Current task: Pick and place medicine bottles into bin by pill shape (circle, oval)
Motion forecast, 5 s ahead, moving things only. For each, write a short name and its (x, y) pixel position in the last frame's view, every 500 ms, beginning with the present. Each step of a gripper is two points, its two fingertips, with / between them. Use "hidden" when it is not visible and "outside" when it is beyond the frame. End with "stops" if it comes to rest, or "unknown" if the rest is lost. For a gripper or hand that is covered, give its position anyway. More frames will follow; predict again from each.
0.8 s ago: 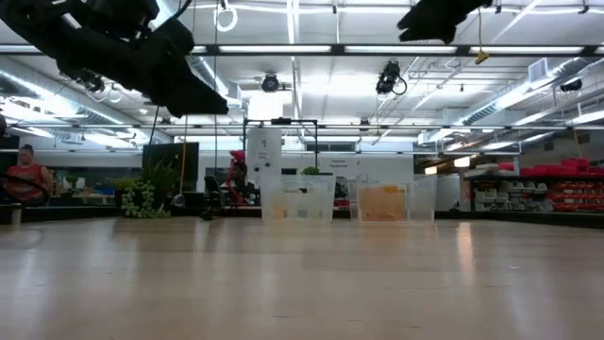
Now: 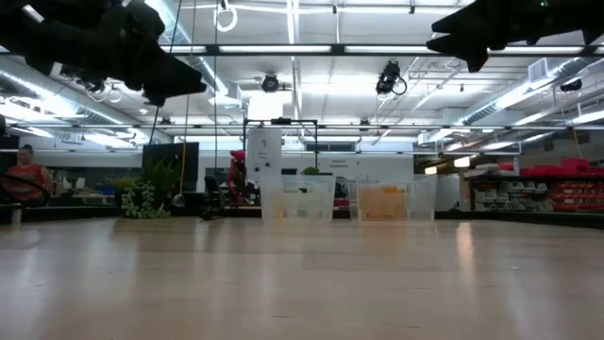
robot's left gripper: (206, 90)/(202, 81) (181, 70)/(175, 59) (167, 80)/(161, 69) (161, 85)/(156, 74) (166, 95)/(159, 85) (163, 89)/(152, 78) stops
robot's right gripper: (430, 31)/(425, 47) (447, 40)/(439, 57) (458, 57)/(448, 75) (462, 57)/(451, 75) (463, 58)/(451, 76) (467, 72)/(453, 93) (469, 95)/(457, 115) stops

